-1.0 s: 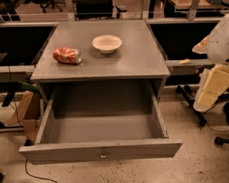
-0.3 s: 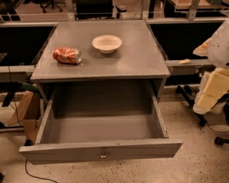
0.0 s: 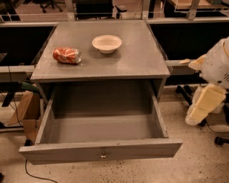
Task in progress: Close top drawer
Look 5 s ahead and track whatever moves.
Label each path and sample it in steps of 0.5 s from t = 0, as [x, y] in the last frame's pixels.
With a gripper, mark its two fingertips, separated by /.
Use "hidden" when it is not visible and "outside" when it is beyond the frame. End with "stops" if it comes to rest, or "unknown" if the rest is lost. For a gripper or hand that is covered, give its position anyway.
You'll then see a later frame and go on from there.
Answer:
gray top drawer: [102, 122] [102, 122] [102, 122] [102, 122] [102, 122] [102, 121] [102, 117] [103, 113] [102, 104] [102, 101] [102, 100]
white gripper with yellow fingers: [189, 65]/[190, 122] [175, 95]/[173, 140] [165, 128]/[161, 149] [167, 140]/[166, 148] [164, 148]/[165, 151] [156, 149]/[157, 153] [148, 143]/[149, 146] [143, 132]/[143, 140] [144, 118]/[146, 151] [143, 113]/[143, 146] [134, 117]/[132, 130]

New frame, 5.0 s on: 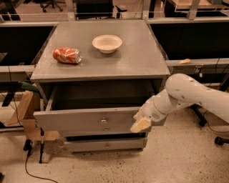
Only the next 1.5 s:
gray top drawer: [102, 100] [103, 96] [103, 92] [103, 89]
white gripper with yellow fingers: [134, 117]/[132, 130] [131, 115]/[131, 121] [131, 109]/[127, 122] [132, 104]/[125, 126]

